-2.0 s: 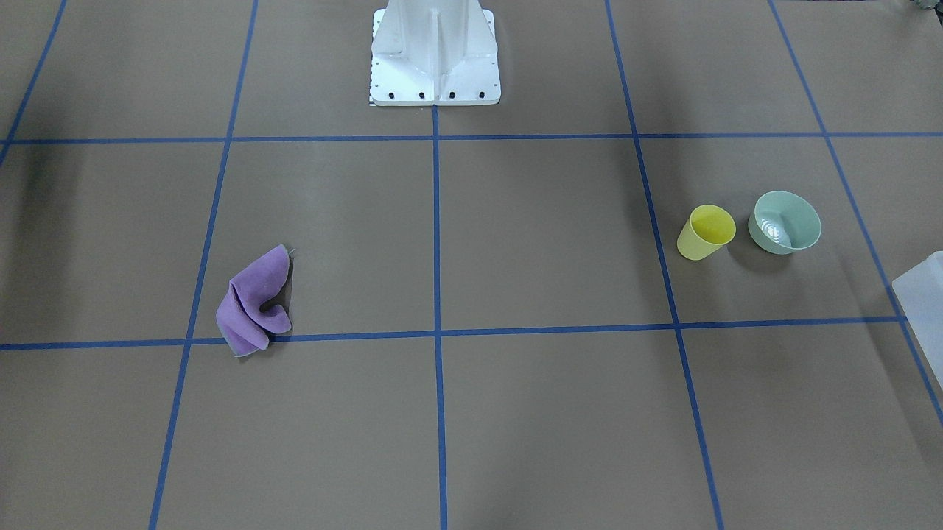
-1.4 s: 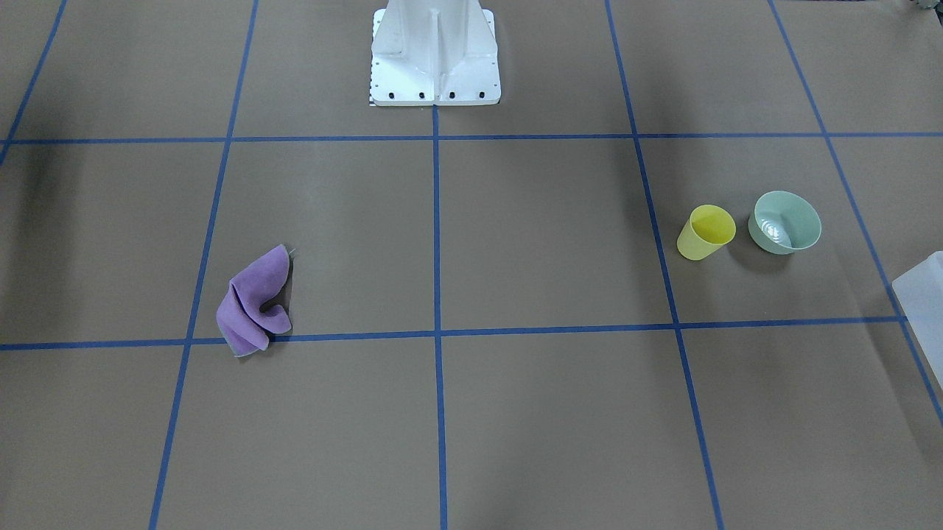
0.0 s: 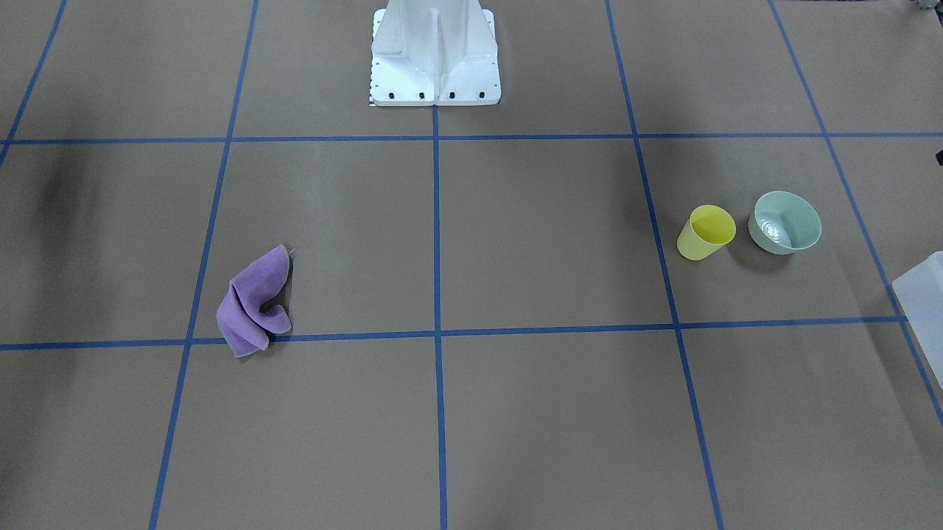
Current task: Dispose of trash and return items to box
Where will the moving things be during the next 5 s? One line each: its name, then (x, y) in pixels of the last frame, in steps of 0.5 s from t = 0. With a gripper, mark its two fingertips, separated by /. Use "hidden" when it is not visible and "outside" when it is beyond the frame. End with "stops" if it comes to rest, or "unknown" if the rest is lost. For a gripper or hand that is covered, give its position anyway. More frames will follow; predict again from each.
pale green bowl: (785, 222) (785, 222) (785, 222) (785, 222) (785, 222) (783, 219) (806, 218) (881, 222) hidden hidden hidden
robot's left gripper: outside/(939, 162) (930, 185)/(878, 176) (888, 204)/(838, 196) (855, 226)/(811, 219) (824, 227)/(809, 224) (812, 226)/(811, 226) (827, 219)/(826, 218) (941, 229)/(940, 229) outside outside outside
robot's right gripper: outside (33, 250)/outside (45, 250)/outside (46, 250)/outside stops

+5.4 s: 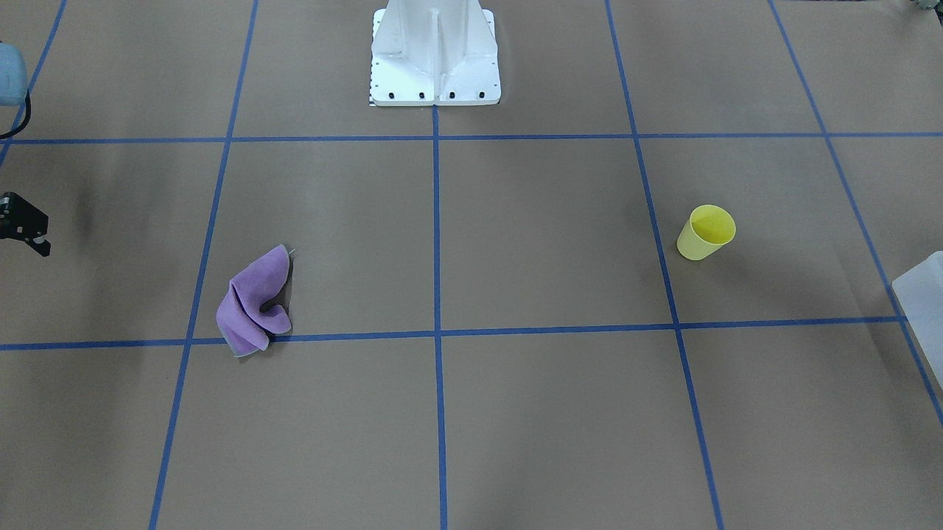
yellow cup: (706, 233) (706, 233) (706, 233) (706, 233) (706, 233) (706, 233) (705, 230) (749, 231) (853, 239) (912, 243) hidden
robot's left gripper: outside outside outside (888, 249)/(838, 240) (781, 242)/(730, 230) (745, 235)/(700, 221) (733, 235)/(719, 230) (723, 228)/(722, 227) (831, 235)/(829, 234) outside outside

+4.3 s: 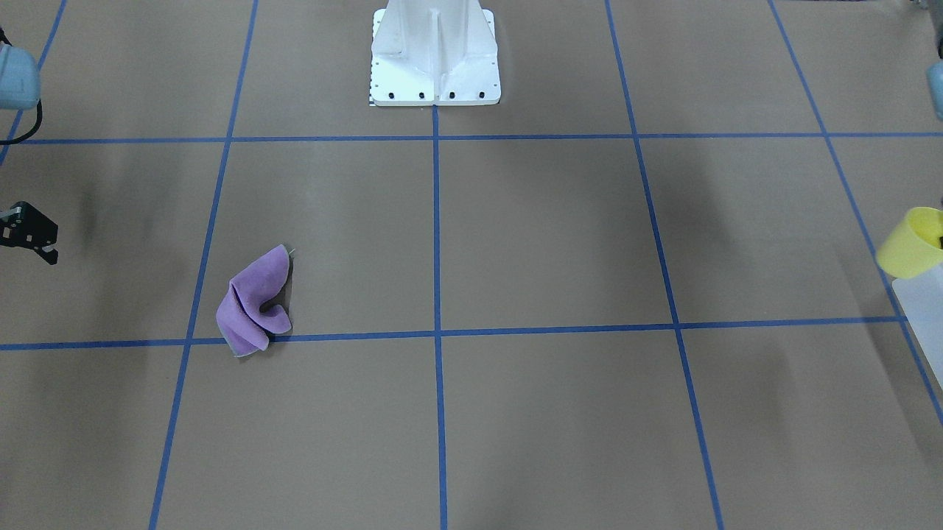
robot's left gripper: (942, 247)/(940, 246) outside outside outside outside outside outside outside stops
robot's right gripper: (59, 263)/outside (60, 264)/outside (61, 267)/outside (62, 267)/outside (63, 267)/outside (64, 267)/outside (78, 269)/(11, 280) (179, 273)/(117, 279) (256, 264)/(196, 269) (268, 265)/(214, 271) (257, 280)/(212, 286)

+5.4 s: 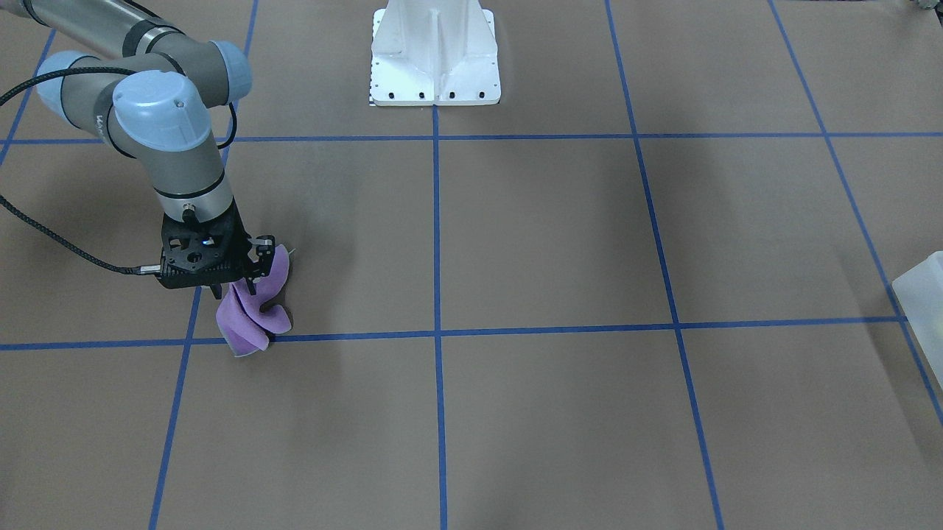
purple cloth: (255, 302) (194, 299) (132, 296) (97, 294) hidden hidden hidden hidden hidden hidden hidden
robot's right gripper: (258, 291)/(222, 296) (234, 297)/(232, 298) (157, 302)/(154, 302) outside outside outside outside outside outside outside outside

